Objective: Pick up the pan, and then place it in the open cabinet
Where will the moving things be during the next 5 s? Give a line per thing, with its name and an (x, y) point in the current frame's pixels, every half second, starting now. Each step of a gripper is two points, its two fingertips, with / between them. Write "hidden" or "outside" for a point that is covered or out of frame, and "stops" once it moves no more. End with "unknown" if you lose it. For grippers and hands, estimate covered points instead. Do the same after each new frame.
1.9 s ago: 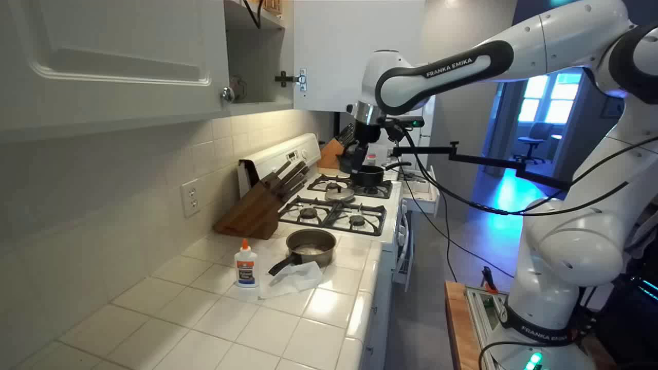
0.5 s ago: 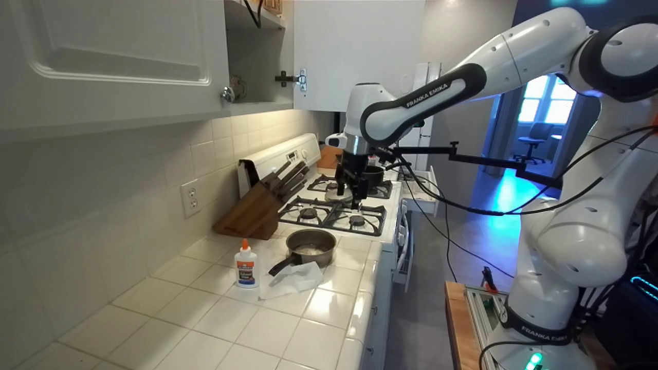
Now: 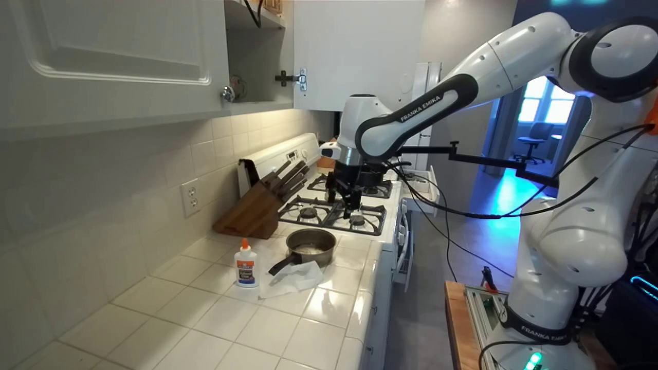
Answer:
gripper: (332, 203)/(346, 218) (331, 203)/(345, 218) (323, 209)/(339, 224) (323, 231)/(340, 246) (320, 239)/(337, 253) (321, 247)/(334, 257) (326, 252)/(328, 254) stops

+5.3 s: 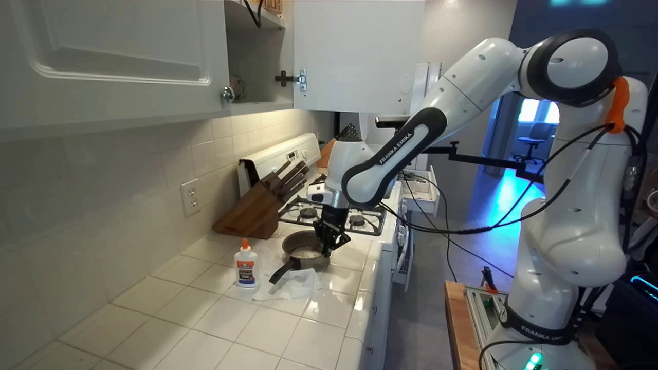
small metal pan with black handle: (304, 252) (305, 253) (305, 253) (305, 252) (303, 249) (302, 243) (304, 230) (305, 211) (307, 191) (309, 184) (308, 181)
gripper: (325, 255)/(327, 256) (324, 255)/(334, 262) (322, 253)/(335, 262) (326, 258)/(328, 259) (325, 258)/(326, 259) (322, 253)/(323, 254) (326, 240)/(328, 241) (329, 222)/(330, 223) (333, 201)/(335, 202) stops

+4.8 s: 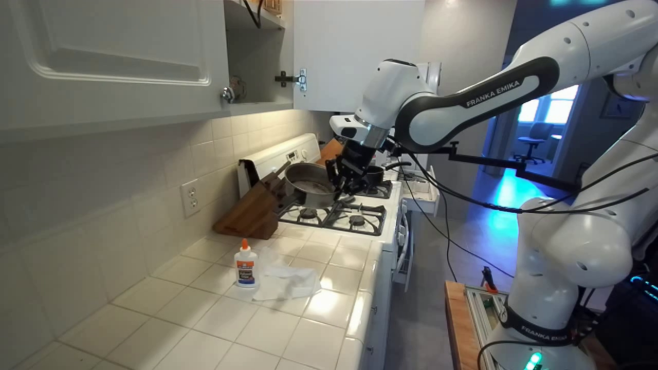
small metal pan with black handle: (309, 186) (307, 174) (301, 152) (299, 130) (302, 112) (302, 99) (297, 95) (296, 94) (291, 92) (285, 92) (282, 90)
gripper: (334, 198)/(336, 199) (331, 188)/(333, 189) (323, 167)/(324, 168) (320, 146)/(321, 148) (324, 130)/(325, 131) (326, 115)/(328, 116) (320, 109)/(321, 110) (318, 106)/(320, 107) (314, 104)/(315, 105) (308, 102)/(309, 103) (305, 98)/(306, 99)

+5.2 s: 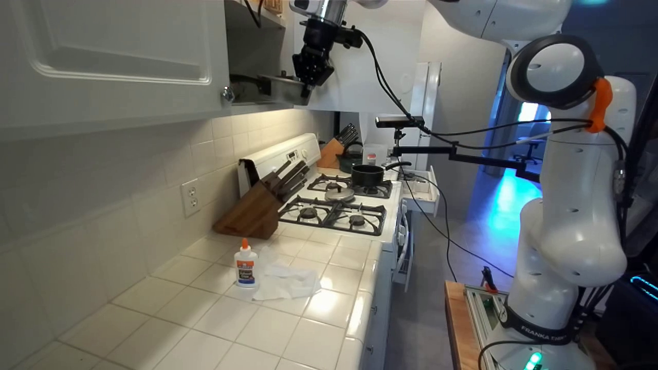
small metal pan with black handle: (281, 89) (277, 91) (275, 93) (275, 94) (270, 94) (262, 93) (257, 92) (256, 92) (259, 91) (263, 91) (268, 92)
gripper: (304, 97)/(305, 98) (297, 100)/(298, 101) (286, 97)/(295, 101) (278, 87)/(296, 96) (270, 81)/(290, 94) (261, 78)/(280, 94) (256, 75)/(274, 92) (261, 73)/(279, 90) (270, 78)/(281, 95) (281, 84)/(282, 98) (288, 76)/(281, 89)

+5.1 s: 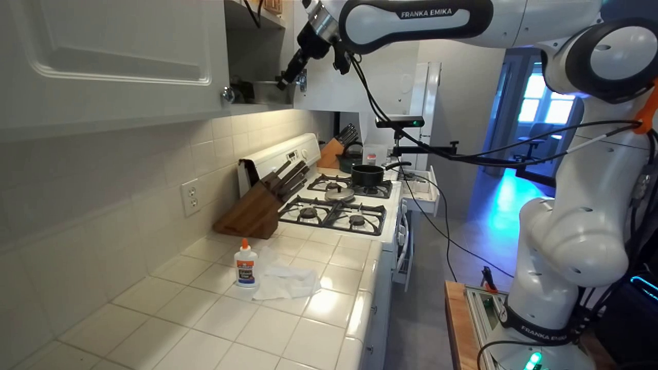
gripper: (288, 74)/(280, 87) (290, 72)/(278, 83) (293, 74)/(279, 84) (302, 87)/(291, 96) (300, 98)/(297, 102) (298, 100)/(298, 101) (294, 95)/(294, 95) (285, 95)/(285, 95) (280, 95)/(280, 95) (281, 89)/(279, 96) (306, 103)/(303, 117)

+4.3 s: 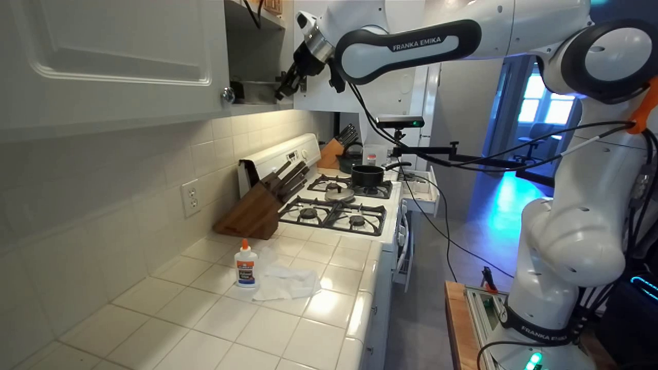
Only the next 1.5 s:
gripper: (279, 93)/(278, 96) (297, 92)/(293, 104) (318, 129)/(319, 140) (335, 175)/(334, 180)

